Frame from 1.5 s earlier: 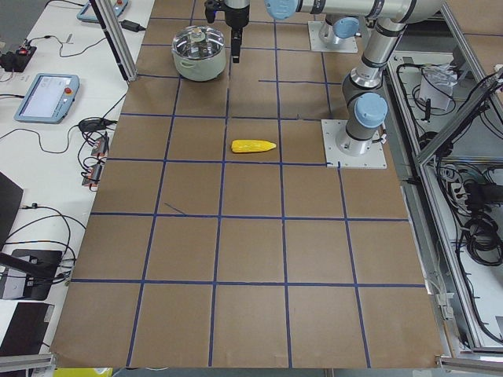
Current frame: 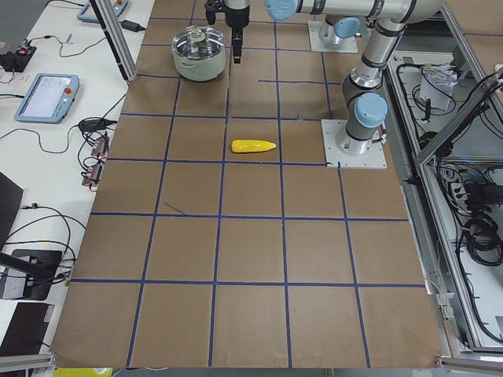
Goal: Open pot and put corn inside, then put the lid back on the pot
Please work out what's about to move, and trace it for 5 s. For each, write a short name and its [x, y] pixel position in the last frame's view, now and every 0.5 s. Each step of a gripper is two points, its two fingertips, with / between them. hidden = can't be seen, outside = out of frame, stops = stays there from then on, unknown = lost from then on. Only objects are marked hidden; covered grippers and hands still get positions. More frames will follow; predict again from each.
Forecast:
glass pot lid: [198, 42] [198, 42] [198, 42] [198, 42] [198, 42] [198, 41] [198, 40] [198, 40] [196, 24] hidden hidden
left gripper: outside outside [188, 28]/[189, 23] [188, 34]/[189, 28] [190, 38]/[191, 31] [193, 38]/[193, 32] [193, 37]/[193, 32] [193, 36]/[193, 32] [192, 20]/[192, 16] outside outside
right gripper: [237, 64]/[237, 57] [237, 62]/[237, 56] [237, 61]/[237, 55] [237, 59]/[237, 53] [237, 60]/[237, 53] [237, 60]/[237, 54] [237, 60]/[237, 54] [238, 60]/[238, 54] [240, 67]/[240, 61] [243, 93]/[243, 86] [245, 131]/[245, 123]

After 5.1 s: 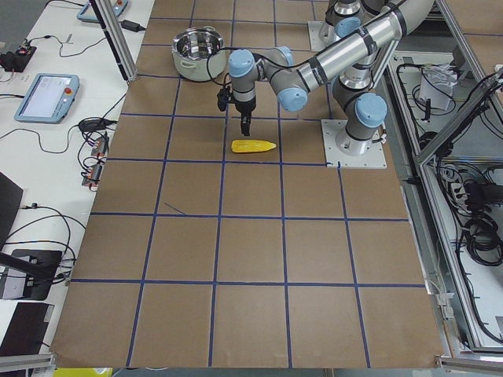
yellow corn cob: [252, 146] [252, 146] [252, 146] [250, 144] [245, 132] [233, 99] [219, 73] [206, 49] [201, 44] [200, 48] [199, 54]
right gripper: [245, 136]/[245, 128] [243, 147]/[243, 137] [241, 152]/[241, 143] [239, 148]/[239, 141] [234, 133]/[234, 127] [222, 99]/[223, 93] [209, 73]/[210, 68] [195, 47]/[196, 42] [190, 44]/[190, 38] [187, 48]/[188, 43] [184, 52]/[184, 46]

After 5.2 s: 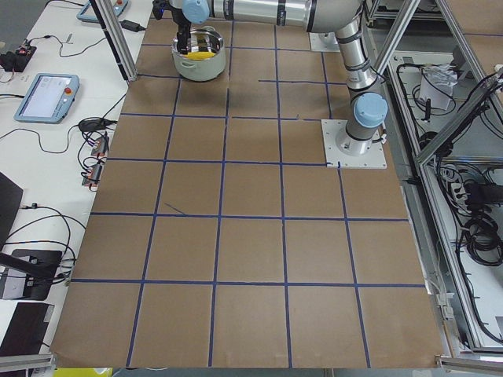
glass pot lid: hidden hidden [204, 22] [202, 28] [200, 36] [200, 38] stops
left gripper: outside outside [199, 17]/[199, 13] [197, 24]/[197, 20] [195, 32]/[195, 28] [195, 34]/[195, 29] [195, 36]/[195, 31] [194, 36]/[194, 31] [192, 35]/[192, 29] [190, 33]/[190, 27] [189, 32]/[189, 26]
right gripper: [182, 53]/[183, 47] [207, 53]/[208, 47] [233, 53]/[233, 46] [241, 52]/[241, 46] [244, 52]/[244, 46] [243, 56]/[243, 50] [243, 61]/[243, 55] stops

